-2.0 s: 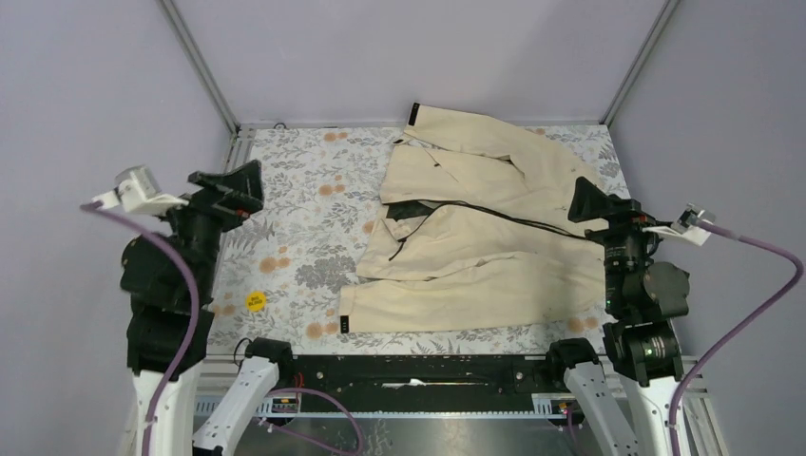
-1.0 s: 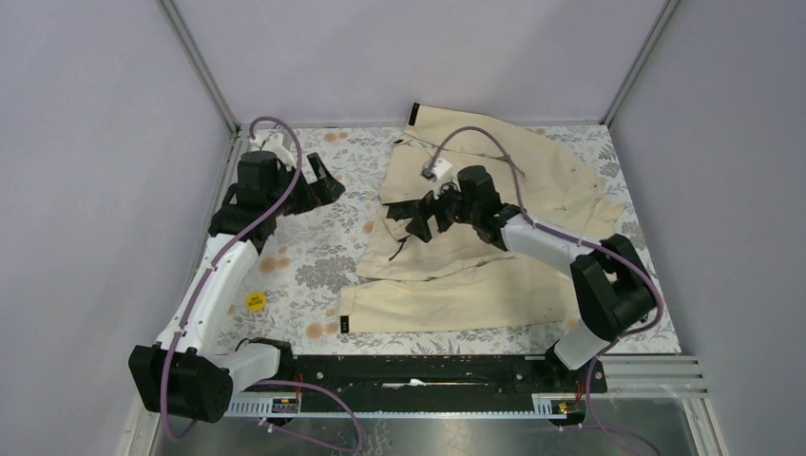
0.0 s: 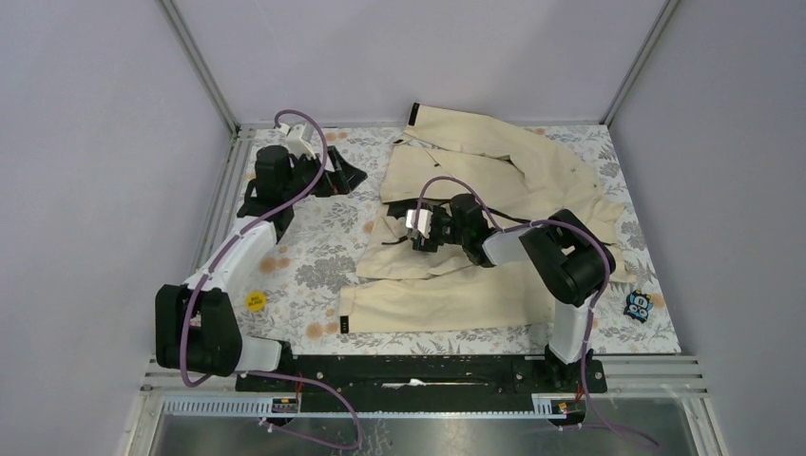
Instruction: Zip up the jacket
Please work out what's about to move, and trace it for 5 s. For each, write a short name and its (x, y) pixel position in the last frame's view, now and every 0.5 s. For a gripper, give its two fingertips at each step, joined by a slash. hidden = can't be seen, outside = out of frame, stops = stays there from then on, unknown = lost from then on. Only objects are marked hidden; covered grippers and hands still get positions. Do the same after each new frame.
robot's left gripper: (340, 176)/(365, 174) (354, 183)/(382, 186) (346, 182)/(376, 187) (361, 205)/(385, 213) (369, 212)/(392, 212) (374, 209)/(397, 213) (381, 216)/(395, 219) (380, 221)/(384, 222) (382, 223)/(383, 223) (364, 224)/(373, 223) (375, 217)/(394, 220)
robot's right gripper: (412, 237)/(415, 215) (407, 226)/(413, 203) (406, 216)/(407, 211) (383, 204)/(383, 204) (395, 220)/(395, 220) stops

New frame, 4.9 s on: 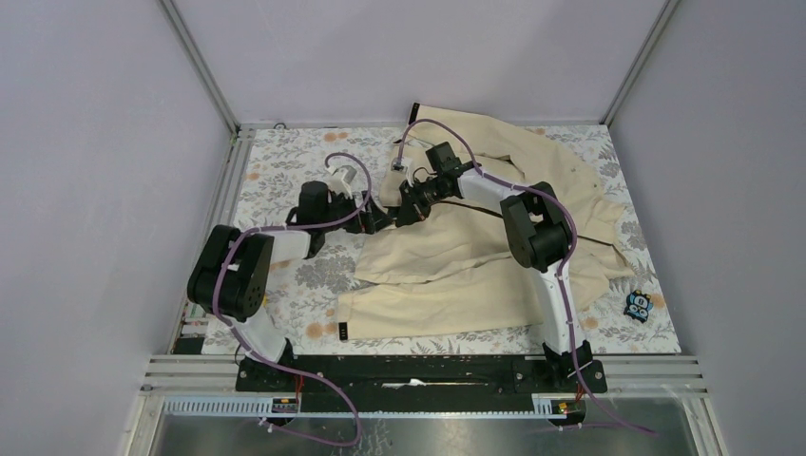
robot's left gripper: (372, 217)/(392, 220) (382, 222)/(389, 224) (385, 225)/(385, 225) (384, 230)/(384, 230) (384, 231)/(385, 231) (383, 233)/(384, 233) (376, 220)/(377, 220) (384, 225)/(385, 225) stops
robot's right gripper: (397, 225)/(397, 225) (397, 225)/(397, 225) (399, 229)/(403, 223) (389, 192)/(402, 184) (387, 203)/(398, 193) (391, 199)/(391, 199) (400, 202)/(400, 202) (399, 200)/(399, 200) (401, 214)/(401, 214) stops

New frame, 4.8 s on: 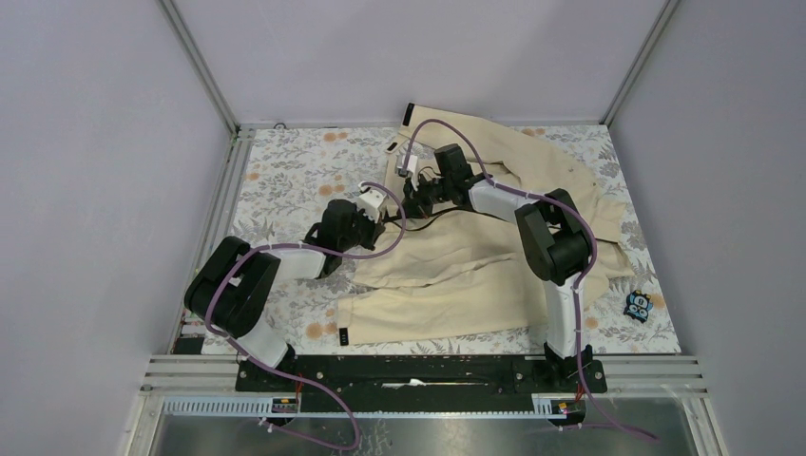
robot's left gripper: (384, 227)/(384, 228) (384, 228)/(384, 228) (384, 228)/(384, 228) (384, 228)/(384, 228) (384, 228)/(385, 229) (392, 232)/(392, 233) (369, 217)/(384, 221) (373, 214)/(384, 215) (374, 221)/(386, 221) (378, 226)/(389, 226) (385, 228)/(385, 228)

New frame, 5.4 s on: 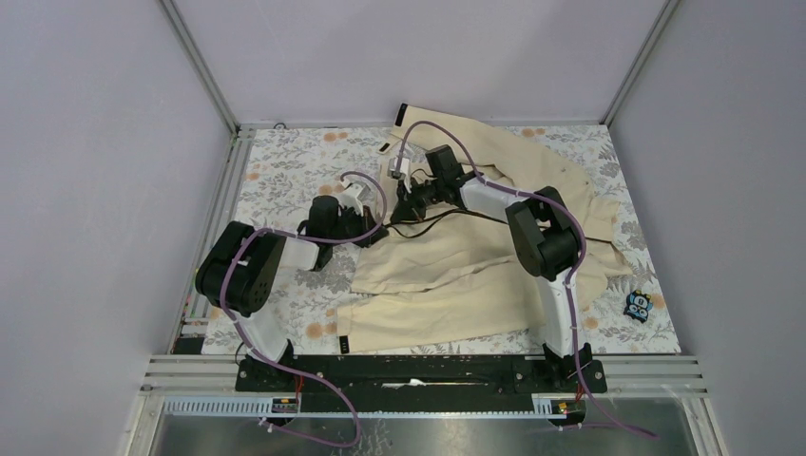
robot's left gripper: (388, 232)/(388, 232) (391, 236)/(391, 236) (391, 230)/(392, 231) (383, 224)/(392, 227) (376, 214)/(385, 214) (365, 226)/(379, 225) (374, 235)/(388, 234) (381, 236)/(394, 237) (369, 227)/(378, 226) (378, 232)/(391, 232) (358, 211)/(378, 209)

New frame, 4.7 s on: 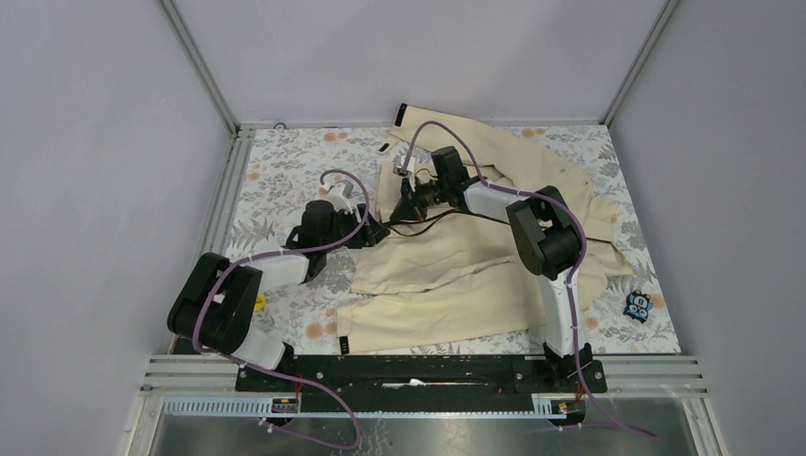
robot's left gripper: (374, 231)/(389, 231) (362, 213)/(382, 212) (367, 228)/(384, 227) (390, 235)/(404, 236) (369, 218)/(380, 217) (374, 231)/(385, 230) (382, 232)/(383, 232) (392, 234)/(392, 234) (392, 231)/(392, 231) (387, 230)/(394, 231) (369, 229)/(377, 229)

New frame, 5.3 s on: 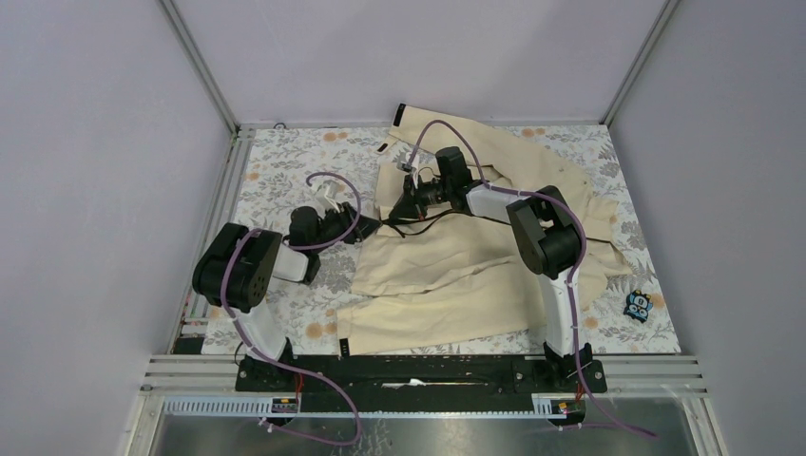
robot's left gripper: (376, 222)/(381, 222) (382, 226)/(383, 226) (390, 227)/(391, 227) (391, 225)/(391, 225) (382, 224)/(383, 224) (382, 225)/(382, 225) (391, 219)/(391, 219) (387, 223)/(387, 223) (385, 220)/(385, 220) (391, 225)/(391, 225) (397, 230)/(397, 230)

